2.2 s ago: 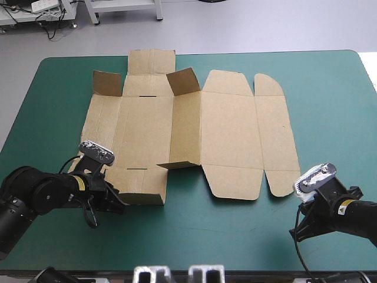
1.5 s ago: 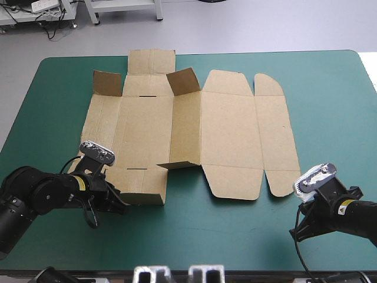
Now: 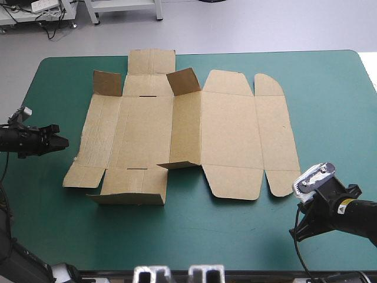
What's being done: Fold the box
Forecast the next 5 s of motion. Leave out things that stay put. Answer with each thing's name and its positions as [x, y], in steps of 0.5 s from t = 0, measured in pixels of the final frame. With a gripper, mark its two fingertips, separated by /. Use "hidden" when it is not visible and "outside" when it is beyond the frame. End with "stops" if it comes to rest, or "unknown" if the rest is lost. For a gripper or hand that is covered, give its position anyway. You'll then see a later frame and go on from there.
brown cardboard box: [184, 130] [184, 130] [184, 130] [187, 130] [192, 130] [197, 130] [202, 125] [206, 120] [211, 131] [218, 144] [210, 158]
left gripper: [68, 140]/[68, 145] [69, 137]/[67, 142] [84, 135]/[77, 140] [99, 139]/[93, 144] [113, 146]/[109, 149] [120, 149]/[117, 151] [122, 133]/[119, 136] [129, 99]/[126, 99] [146, 76]/[144, 73] [166, 75]/[165, 72] [167, 87]/[166, 86]
right gripper: [300, 203]/[298, 206] [300, 203]/[298, 206] [299, 205]/[297, 208] [299, 206]/[297, 209] [299, 206]/[297, 209] [298, 206]/[297, 209] [297, 202]/[295, 205] [294, 185]/[293, 188] [295, 148]/[294, 151] [295, 94]/[293, 98] [284, 70]/[283, 74]

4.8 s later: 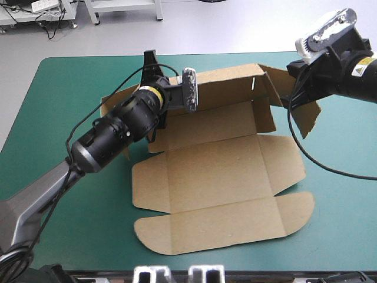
brown cardboard box: [213, 157] [204, 160] [194, 162] [187, 165] [187, 165] [188, 165] [188, 165] [188, 165] [188, 165] [189, 166] [189, 169]
left gripper: [169, 87]/[168, 84] [164, 88]/[163, 89] [159, 89]/[159, 93] [154, 89]/[155, 96] [155, 90]/[156, 97] [156, 91]/[156, 98] [157, 92]/[157, 99] [157, 92]/[158, 99] [158, 92]/[158, 99] [158, 90]/[159, 98] [157, 95]/[158, 102]
right gripper: [289, 65]/[288, 70] [275, 78]/[274, 82] [261, 90]/[261, 94] [251, 102]/[250, 106] [253, 111]/[253, 115] [255, 120]/[255, 124] [256, 125]/[256, 129] [255, 130]/[255, 134] [247, 136]/[248, 139] [229, 129]/[230, 132] [228, 123]/[229, 127]

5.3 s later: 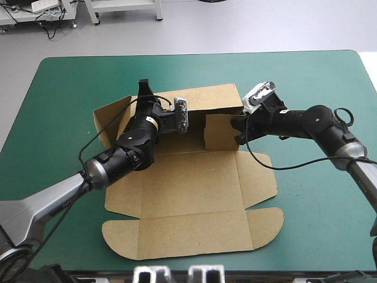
brown cardboard box: [188, 170] [189, 174] [190, 177] [191, 179] [204, 184] [214, 183] [212, 175] [207, 171] [205, 170] [208, 167] [228, 150]
left gripper: [157, 98]/[158, 105] [164, 98]/[164, 114] [171, 102]/[169, 125] [145, 112]/[145, 137] [105, 109]/[109, 135] [84, 106]/[83, 131] [81, 107]/[75, 130] [78, 104]/[73, 126] [84, 118]/[82, 134] [96, 135]/[97, 143] [105, 127]/[106, 131]
right gripper: [231, 120]/[232, 124] [233, 120]/[235, 124] [234, 119]/[237, 124] [238, 121]/[241, 125] [253, 121]/[257, 123] [252, 104]/[256, 106] [239, 95]/[245, 97] [230, 99]/[242, 99] [224, 111]/[237, 107] [226, 111]/[234, 108] [250, 84]/[255, 82]

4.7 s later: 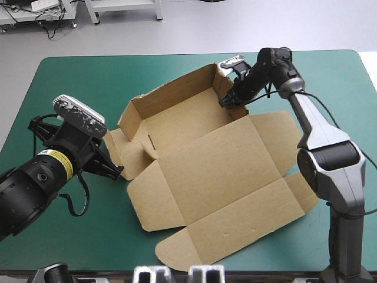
brown cardboard box: [212, 166] [239, 138] [246, 125] [238, 117] [231, 116] [236, 117] [234, 119] [225, 118] [219, 116] [211, 113] [201, 116]
left gripper: [101, 138]/[102, 143] [108, 119]/[109, 122] [91, 107]/[92, 112] [94, 101]/[95, 106] [122, 97]/[122, 102] [140, 94]/[140, 99] [143, 93]/[144, 98] [144, 91]/[145, 97] [149, 90]/[145, 99] [149, 82]/[138, 96] [137, 75]/[127, 91]
right gripper: [229, 106]/[234, 103] [265, 69]/[270, 67] [280, 62]/[285, 62] [282, 53]/[288, 55] [279, 49]/[284, 52] [279, 52]/[284, 55] [270, 56]/[275, 58] [255, 58]/[261, 59] [246, 57]/[251, 58] [237, 57]/[242, 58] [224, 58]/[230, 58]

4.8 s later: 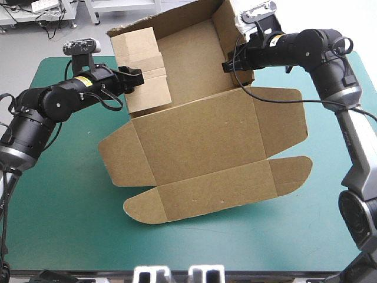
brown cardboard box: [201, 112] [201, 122] [212, 123] [216, 160] [211, 161] [212, 163] [212, 165] [209, 163] [205, 161] stops
left gripper: [141, 73]/[131, 90] [133, 78]/[123, 92] [133, 84]/[123, 91] [148, 106]/[142, 109] [165, 102]/[159, 103] [169, 106]/[163, 106] [177, 107]/[160, 103] [179, 95]/[155, 92] [155, 76]/[133, 77] [120, 72]/[100, 79] [92, 153]/[72, 163]
right gripper: [229, 57]/[234, 57] [220, 59]/[226, 58] [233, 62]/[238, 61] [245, 99]/[251, 97] [250, 112]/[256, 111] [250, 116]/[255, 116] [238, 119]/[258, 115] [228, 112]/[256, 107] [231, 103]/[256, 99] [237, 100]/[260, 95] [233, 114]/[256, 109]

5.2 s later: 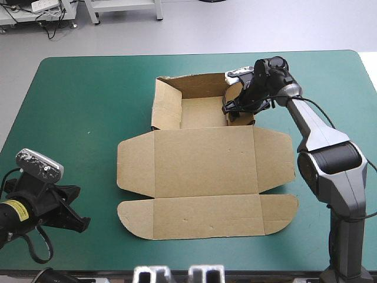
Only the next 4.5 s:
brown cardboard box: [205, 159] [237, 144] [297, 128] [324, 128] [324, 132] stops
left gripper: [79, 189]/[60, 200] [79, 189]/[60, 200] [79, 188]/[60, 200] [78, 187]/[59, 199] [77, 185]/[58, 197] [79, 185]/[61, 198] [81, 188]/[62, 201] [90, 193]/[73, 204] [104, 198]/[89, 208] [117, 203]/[104, 212]
right gripper: [232, 120]/[254, 115] [260, 96]/[272, 93] [334, 84]/[338, 84] outside outside [325, 45]/[342, 46] [267, 56]/[284, 58] [263, 99]/[280, 102] [284, 151]/[298, 155] [304, 203]/[317, 209]

